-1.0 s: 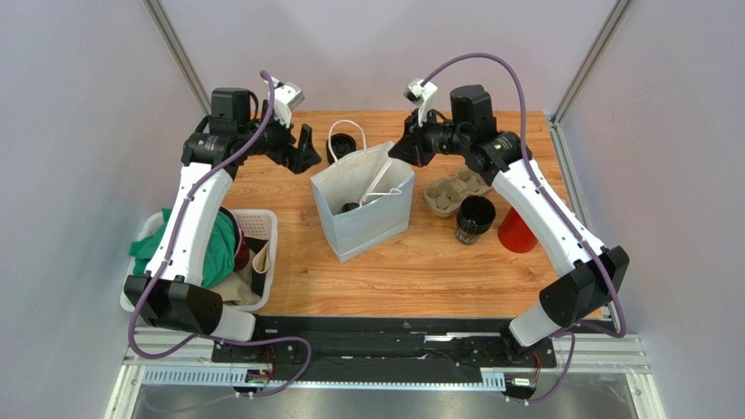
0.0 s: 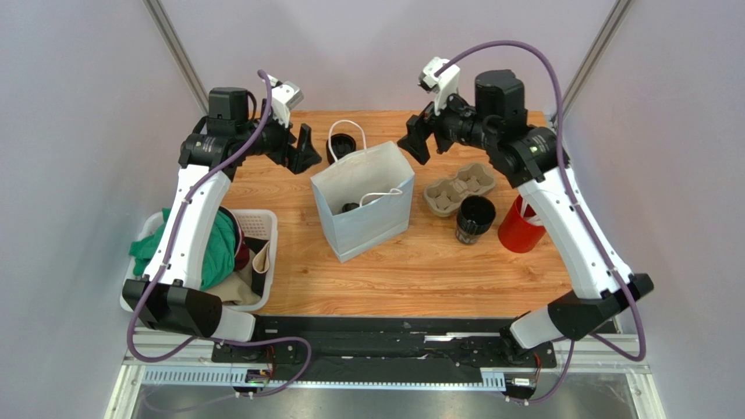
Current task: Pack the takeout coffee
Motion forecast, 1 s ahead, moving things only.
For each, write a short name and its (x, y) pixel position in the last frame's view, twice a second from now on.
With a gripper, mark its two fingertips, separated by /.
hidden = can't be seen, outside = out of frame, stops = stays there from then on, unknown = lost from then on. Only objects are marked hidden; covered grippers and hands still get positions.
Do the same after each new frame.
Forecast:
robot's left gripper: (296, 140)/(320, 157) (253, 115)/(286, 129) (204, 91)/(243, 99)
robot's right gripper: (400, 142)/(424, 115) (474, 109)/(516, 90) (533, 88)/(588, 79)

